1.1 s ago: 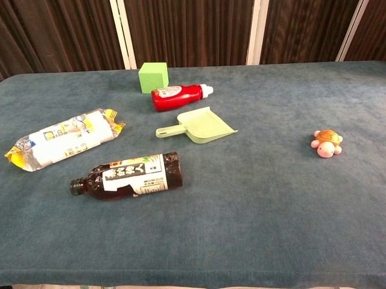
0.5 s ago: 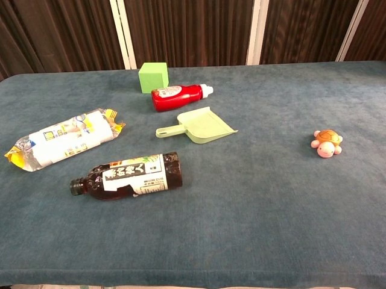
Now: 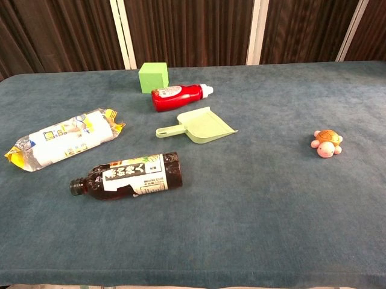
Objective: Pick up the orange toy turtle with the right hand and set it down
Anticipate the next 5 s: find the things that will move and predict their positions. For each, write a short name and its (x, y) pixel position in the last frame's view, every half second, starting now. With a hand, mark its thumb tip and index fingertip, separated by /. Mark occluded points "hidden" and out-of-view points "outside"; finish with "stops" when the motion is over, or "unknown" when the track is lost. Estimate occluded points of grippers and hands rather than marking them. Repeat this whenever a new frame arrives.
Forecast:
orange toy turtle: (327, 143) (327, 143) (327, 143) (330, 142) (333, 136) (337, 142) (329, 142) (329, 143) (331, 141) (337, 134) (336, 127)
right robot hand: outside (373, 149)/(344, 112) (342, 157)/(322, 129) (335, 151)/(325, 134) (337, 142)/(329, 128) (344, 148)/(333, 130) (351, 152)/(330, 118) (350, 152)/(330, 117) (340, 151)/(327, 130) (343, 134)/(338, 126) (354, 128)/(342, 111)

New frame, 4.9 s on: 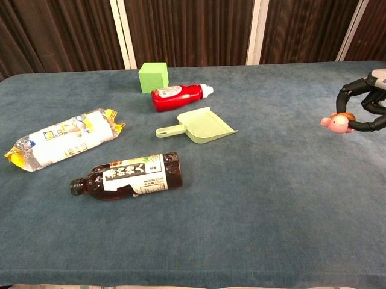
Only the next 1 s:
orange toy turtle: (340, 122) (325, 142) (319, 149)
right robot hand: (349, 123)/(341, 114) (368, 141)/(343, 101) outside

